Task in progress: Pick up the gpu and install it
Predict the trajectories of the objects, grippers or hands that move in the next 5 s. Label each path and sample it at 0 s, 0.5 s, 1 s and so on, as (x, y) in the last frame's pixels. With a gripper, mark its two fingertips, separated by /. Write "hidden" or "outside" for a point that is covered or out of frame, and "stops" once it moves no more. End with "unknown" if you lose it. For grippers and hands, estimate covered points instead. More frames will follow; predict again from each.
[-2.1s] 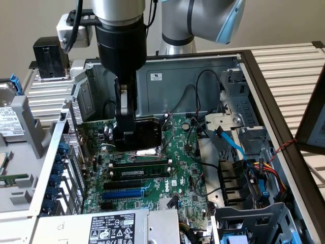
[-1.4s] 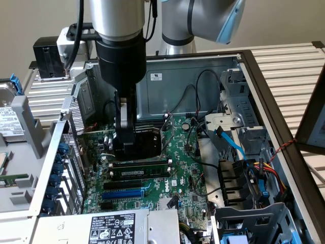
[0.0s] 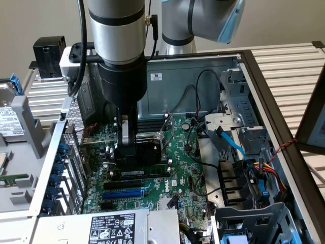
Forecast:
black and green graphics card: (121, 153) (120, 157) (119, 160) (119, 163) (118, 165) (118, 168) (117, 169) stops
black parallel gripper: (129, 164)/(129, 156) (128, 167)/(128, 160) (127, 171)/(127, 163) (127, 174)/(127, 166) (126, 176)/(126, 169) (125, 179)/(126, 171) (125, 180)/(125, 172) stops

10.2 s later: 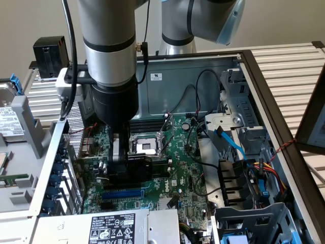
black parallel gripper: (120, 175)/(120, 168) (119, 177)/(120, 169) (119, 178)/(120, 171) (119, 179)/(120, 172) (119, 181)/(120, 174) (119, 182)/(120, 174) (119, 183)/(120, 175) (119, 184)/(120, 176) (119, 184)/(120, 177) stops

